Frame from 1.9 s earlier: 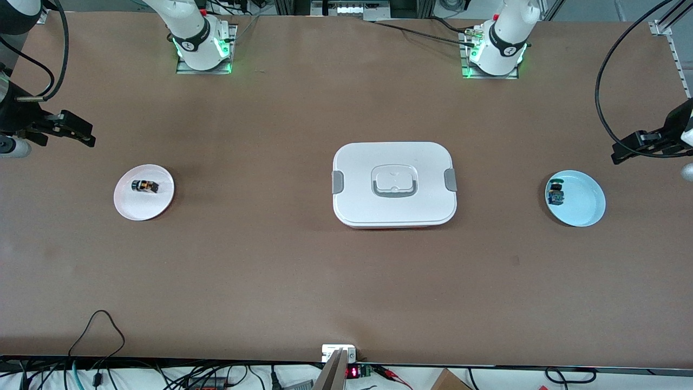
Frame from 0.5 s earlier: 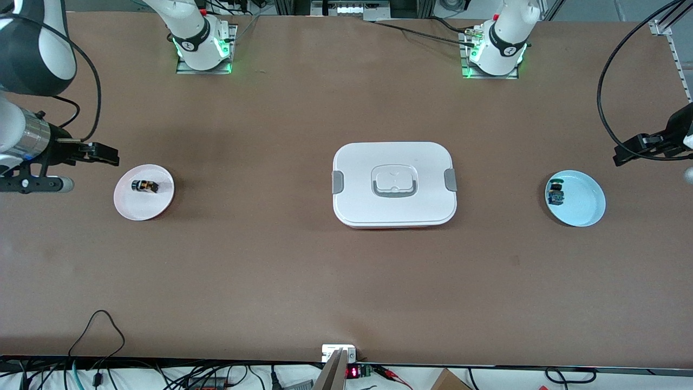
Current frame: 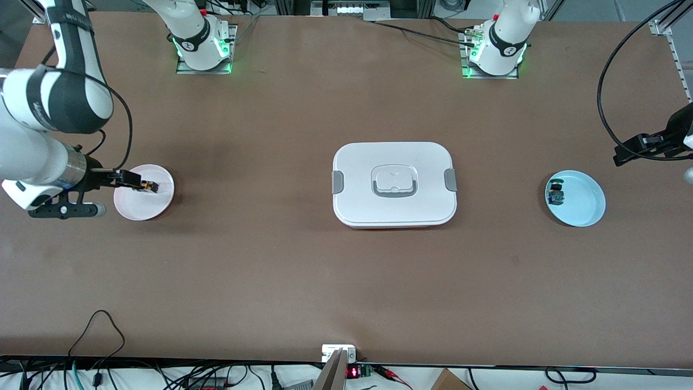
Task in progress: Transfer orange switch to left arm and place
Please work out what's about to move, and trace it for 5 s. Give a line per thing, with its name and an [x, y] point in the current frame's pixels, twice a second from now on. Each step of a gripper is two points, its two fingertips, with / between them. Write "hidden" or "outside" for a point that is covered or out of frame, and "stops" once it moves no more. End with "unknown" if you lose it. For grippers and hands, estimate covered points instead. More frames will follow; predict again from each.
robot's right gripper: [100, 186]/[136, 185] [108, 190]/[141, 191] [114, 191]/[144, 192] [115, 183]/[144, 185] [123, 182]/[151, 184] [121, 182]/[150, 183] [126, 185]/[155, 185] [130, 184]/[158, 184] [131, 185]/[159, 185] [136, 186]/[158, 186] [140, 188]/[161, 186]

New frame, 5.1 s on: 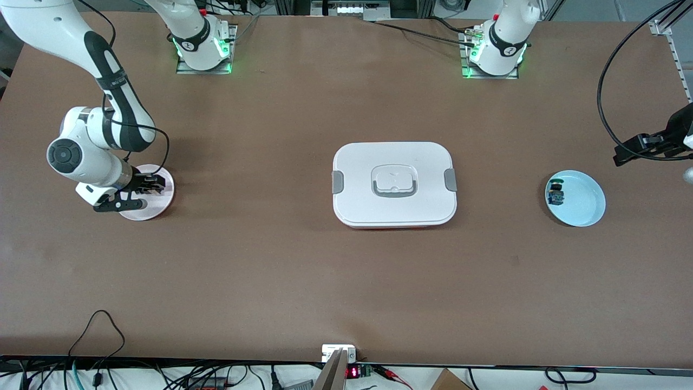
orange and black switch: [147, 185] [150, 182] [189, 164] [218, 141] [282, 115] [350, 93] [371, 93] [390, 88] [389, 90] [387, 94] [386, 96]
robot's left gripper: [617, 161]/[662, 154] [617, 161]/[662, 154] [611, 163]/[656, 157] [613, 166]/[658, 159] [601, 149]/[641, 143] [566, 134]/[601, 137] [498, 115]/[505, 124] [431, 114]/[434, 118] [425, 85]/[430, 90] [409, 77]/[416, 83] [397, 84]/[406, 90]
robot's right gripper: [138, 189]/[160, 188] [132, 191]/[156, 188] [176, 182]/[201, 172] [198, 159]/[223, 143] [282, 134]/[297, 105] [352, 113]/[363, 79] [373, 114]/[378, 79] [397, 107]/[401, 72] [398, 108]/[401, 73] [393, 115]/[398, 81] [393, 115]/[398, 81]

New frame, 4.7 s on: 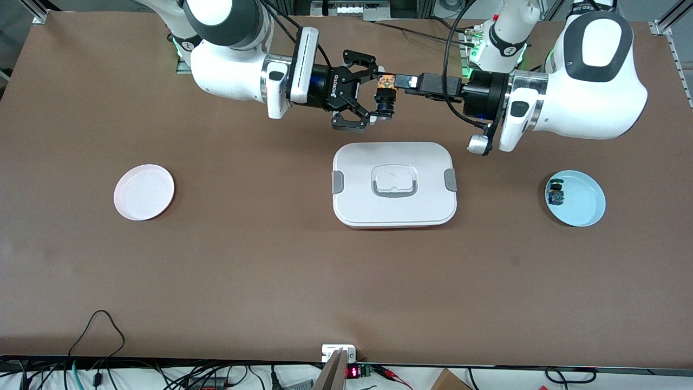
orange and black switch: [386, 96] [386, 96] [386, 96] [386, 97] [397, 101] [445, 120] [522, 155] [587, 184] [598, 197] [593, 202] [591, 202]
robot's left gripper: [400, 82]/[408, 88] [393, 86]/[402, 92] [388, 88]/[395, 93] [381, 92]/[386, 95] [384, 92]/[388, 95] [430, 106]/[433, 109] [520, 152]/[527, 155] [583, 179]/[595, 182] [600, 194]/[612, 196] [589, 198]/[601, 200] [585, 198]/[597, 201]
robot's right gripper: [393, 115]/[398, 81] [393, 116]/[398, 81] [392, 116]/[398, 81] [392, 117]/[397, 83] [391, 118]/[397, 81] [386, 123]/[394, 78] [353, 149]/[364, 104] [314, 165]/[320, 122] [293, 168]/[298, 128] [239, 181]/[250, 151] [193, 171]/[220, 160]

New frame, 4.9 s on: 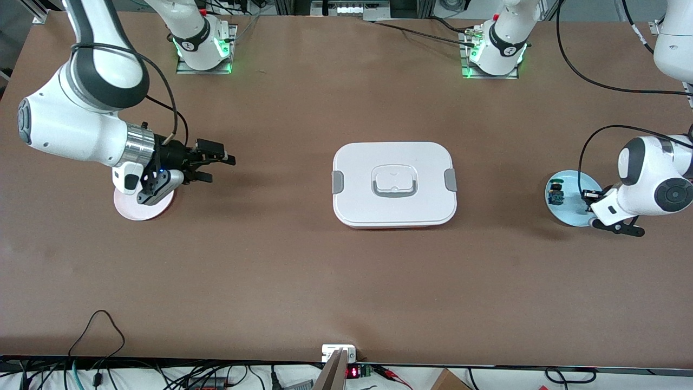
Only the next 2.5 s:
robot's left gripper: [588, 198]/[599, 200] [583, 201]/[610, 206] [623, 203]/[665, 207] [620, 187]/[664, 193] [601, 171]/[647, 179] [605, 154]/[647, 158]
robot's right gripper: [211, 178]/[232, 162] [137, 156]/[173, 148] [70, 145]/[112, 144] [63, 146]/[106, 146] stops

